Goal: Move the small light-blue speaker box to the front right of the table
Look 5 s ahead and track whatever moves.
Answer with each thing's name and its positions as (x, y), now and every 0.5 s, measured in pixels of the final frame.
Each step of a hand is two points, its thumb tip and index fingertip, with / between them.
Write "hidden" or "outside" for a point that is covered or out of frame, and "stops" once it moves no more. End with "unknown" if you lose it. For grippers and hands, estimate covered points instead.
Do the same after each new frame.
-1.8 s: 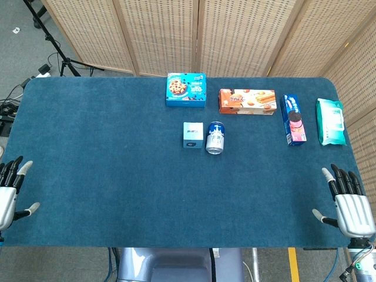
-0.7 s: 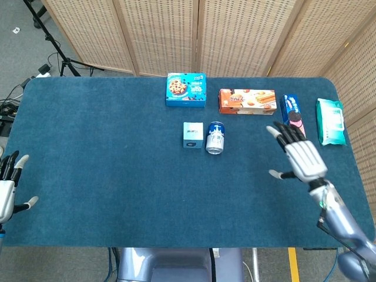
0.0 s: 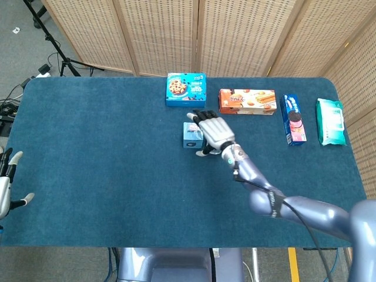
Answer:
small light-blue speaker box: (193, 135) (193, 135) (189, 134) (206, 137) (240, 167) (255, 187) (256, 190) (256, 190) (256, 190) (251, 187) (244, 183)
left robot hand: (34, 194)/(22, 152) (31, 193)/(19, 152) (32, 193)/(20, 151) (36, 195)/(26, 153) (39, 199)/(30, 156) (39, 200)/(30, 158) (39, 201)/(30, 158) (38, 201)/(29, 158) (37, 200)/(27, 157) (38, 201)/(29, 158) (41, 204)/(33, 160)
right robot hand: (197, 153)/(187, 115) (193, 150)/(186, 114) (187, 146)/(183, 116) (205, 150)/(201, 120) (241, 180)/(234, 151) (257, 200)/(248, 172) (256, 204)/(242, 171) (256, 204)/(237, 170) (255, 202)/(238, 173) (250, 198)/(240, 176) (244, 193)/(240, 172)

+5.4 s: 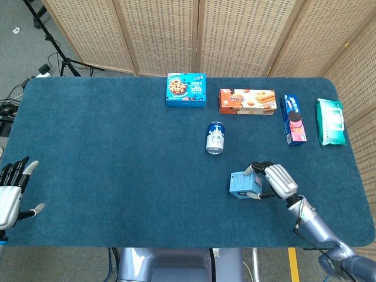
small light-blue speaker box: (246, 185) (261, 184) (264, 184) (263, 183) (263, 182) (260, 180) (253, 176) (248, 176) (246, 179) (252, 180) (257, 183)
left robot hand: (44, 204)/(38, 162) (45, 205)/(39, 162) (44, 205)/(38, 162) (43, 205)/(36, 162) (42, 204)/(35, 161) (43, 204)/(36, 161) (45, 205)/(40, 162) (49, 206)/(44, 163) (49, 205)/(45, 163) stops
right robot hand: (247, 194)/(245, 174) (262, 198)/(255, 166) (266, 200)/(251, 166) (264, 200)/(245, 166) (260, 196)/(244, 166) (255, 192)/(246, 168) (248, 187)/(245, 166) (243, 185)/(244, 163) (243, 187)/(241, 164) (252, 187)/(248, 163) (259, 191)/(256, 160)

